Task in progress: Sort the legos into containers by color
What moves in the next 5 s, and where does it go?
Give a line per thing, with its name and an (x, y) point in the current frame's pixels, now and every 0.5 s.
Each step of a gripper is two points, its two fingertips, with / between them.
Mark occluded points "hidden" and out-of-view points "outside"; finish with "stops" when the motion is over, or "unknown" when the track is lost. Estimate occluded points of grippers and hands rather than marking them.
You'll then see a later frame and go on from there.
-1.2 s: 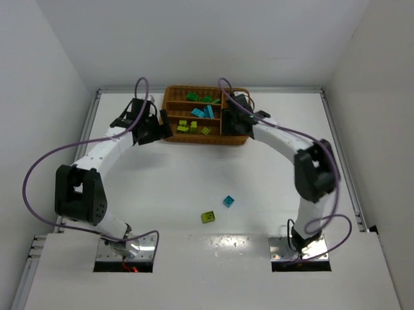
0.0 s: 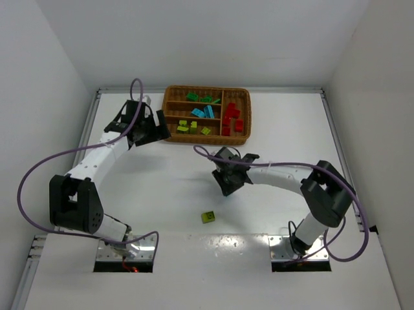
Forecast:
lime green lego brick: (208, 217) (208, 217) (208, 217) (208, 217) (208, 217) hidden hidden hidden hidden (205, 129) (205, 129)
robot's left gripper: (151, 140)/(170, 135) (148, 141)/(168, 136) (147, 143)/(166, 139) (148, 145)/(167, 141) (146, 143)/(166, 138) (145, 147)/(164, 142) (144, 148)/(164, 143) (144, 148)/(163, 143) (143, 146)/(163, 140) (142, 149)/(162, 144) (139, 146)/(160, 141)
robot's right gripper: (225, 192)/(231, 189) (208, 119)/(214, 118) (214, 105)/(220, 105) (212, 110)/(227, 110) (205, 197)/(222, 184) (214, 229)/(226, 211) (208, 218)/(215, 206) (213, 190)/(219, 186) (202, 127)/(208, 125) (202, 122)/(220, 119) (265, 138)/(288, 146)

